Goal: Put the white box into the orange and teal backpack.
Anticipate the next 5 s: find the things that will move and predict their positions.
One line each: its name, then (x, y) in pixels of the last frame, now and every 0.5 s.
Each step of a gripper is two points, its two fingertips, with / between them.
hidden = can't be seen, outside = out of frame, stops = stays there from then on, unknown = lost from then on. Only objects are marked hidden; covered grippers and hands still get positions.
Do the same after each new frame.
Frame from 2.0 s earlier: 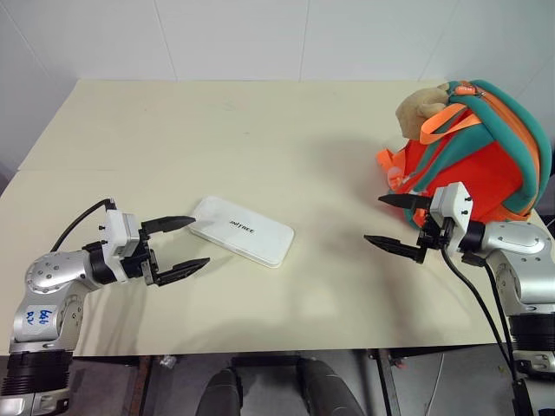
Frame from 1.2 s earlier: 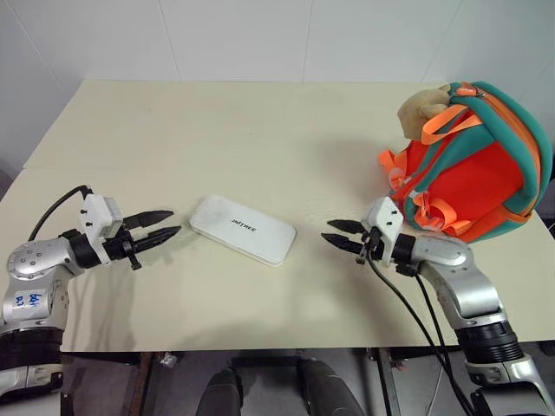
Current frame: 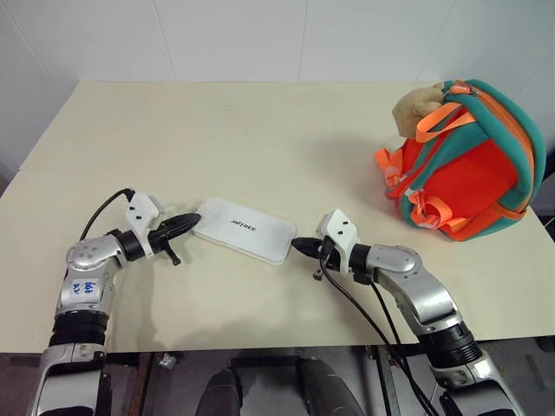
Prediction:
white box: (244, 231) (244, 231) (244, 231) (250, 232) (269, 241) (290, 250) (292, 253) (294, 255) (295, 257) (291, 257) (288, 260)
left gripper: (199, 215)/(200, 218) (199, 212)/(200, 215) (187, 211)/(188, 213) (200, 218)/(201, 222) (216, 234)/(217, 238) (235, 249)/(236, 252) (237, 248)/(242, 254) (239, 248)/(248, 256) (242, 247)/(256, 257) (258, 252)/(271, 261) (265, 252)/(274, 257)
right gripper: (292, 241)/(291, 244) (311, 238)/(310, 241) (303, 243)/(302, 245) (301, 242)/(300, 244) (322, 246)/(322, 249) (344, 251)/(344, 254) (345, 252)/(341, 260) (346, 252)/(337, 266) (347, 253)/(335, 271) (344, 254)/(333, 275) (343, 259)/(333, 282)

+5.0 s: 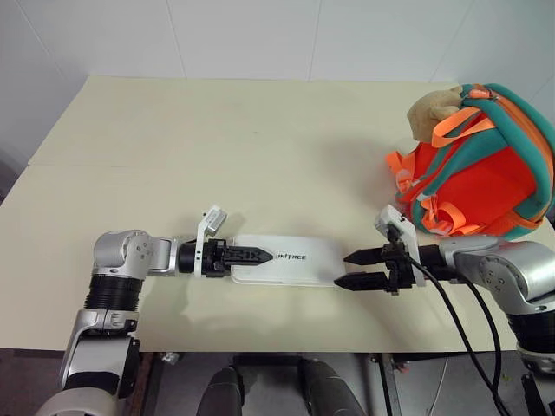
white box: (288, 260) (293, 265) (281, 252) (263, 240) (270, 239) (265, 237) (240, 228) (194, 223) (208, 209) (240, 177) (250, 159)
orange and teal backpack: (481, 166) (481, 166) (481, 166) (481, 166) (480, 164) (469, 156) (429, 155) (384, 178) (388, 205) stops
tan plush zipper charm: (431, 114) (431, 114) (431, 114) (431, 114) (431, 112) (420, 104) (369, 110) (332, 160) (367, 207) (357, 210) (356, 206)
left gripper: (265, 252)/(274, 257) (262, 264)/(266, 268) (253, 254)/(257, 257) (240, 245)/(243, 247) (247, 245)/(250, 247) (245, 245)/(248, 246) (222, 239)/(225, 239) (180, 239)/(181, 239) (190, 233)/(191, 232) (207, 212)/(209, 211) (219, 191)/(223, 192)
right gripper: (343, 259)/(333, 282) (351, 270)/(344, 296) (374, 238)/(356, 257) (430, 188)/(395, 198) (433, 164)/(405, 167) (416, 156)/(392, 157) (369, 162)/(348, 166) (357, 217)/(346, 228) (389, 243)/(384, 258) (382, 241)/(376, 255) (382, 242)/(376, 256)

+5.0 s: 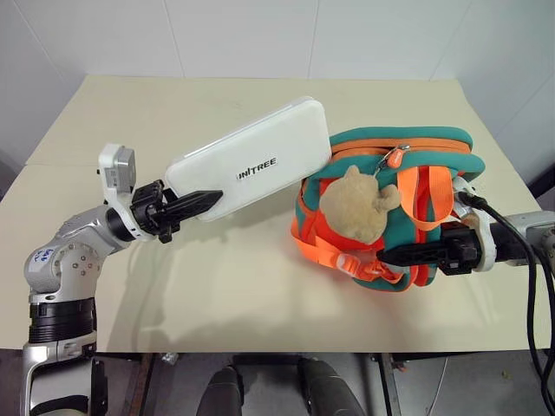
white box: (250, 159) (255, 166) (264, 156) (273, 168) (292, 175) (344, 177) (375, 180) hidden hidden hidden hidden
orange and teal backpack: (386, 205) (388, 207) (392, 204) (397, 205) (395, 206) (394, 205) (397, 205) (392, 207) stops
tan plush zipper charm: (356, 206) (357, 208) (353, 202) (358, 198) (358, 199) (349, 199) (345, 200) (344, 205) (339, 203) stops
left gripper: (219, 191)/(223, 192) (223, 188)/(228, 198) (233, 174)/(240, 188) (241, 179)/(246, 197) (260, 171)/(261, 192) (312, 170)/(309, 192) (339, 175)/(335, 196) (312, 164)/(309, 203) (288, 166)/(289, 190) (301, 176)/(301, 186) (323, 186)/(323, 191)
right gripper: (382, 242)/(376, 256) (383, 244)/(377, 258) (383, 246)/(377, 260) (390, 250)/(384, 265) (388, 252)/(382, 267) (378, 252)/(371, 267) (371, 253)/(363, 268) (369, 251)/(362, 266) (367, 250)/(359, 263) stops

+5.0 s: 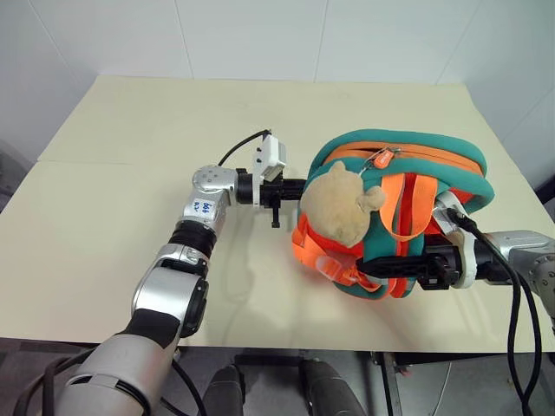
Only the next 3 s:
tan plush zipper charm: (339, 205) (337, 205) (335, 202) (333, 196) (310, 168) (267, 178) (284, 200)
left gripper: (323, 186)/(323, 191) (303, 176)/(303, 196) (293, 163)/(293, 203) (309, 171)/(310, 202) (292, 157)/(296, 173) (258, 171)/(261, 180) (280, 195)/(285, 203)
right gripper: (364, 253)/(356, 267) (362, 252)/(354, 266) (361, 251)/(353, 264) (360, 251)/(352, 264) (359, 251)/(351, 264) (357, 253)/(349, 266) (352, 251)/(344, 264)

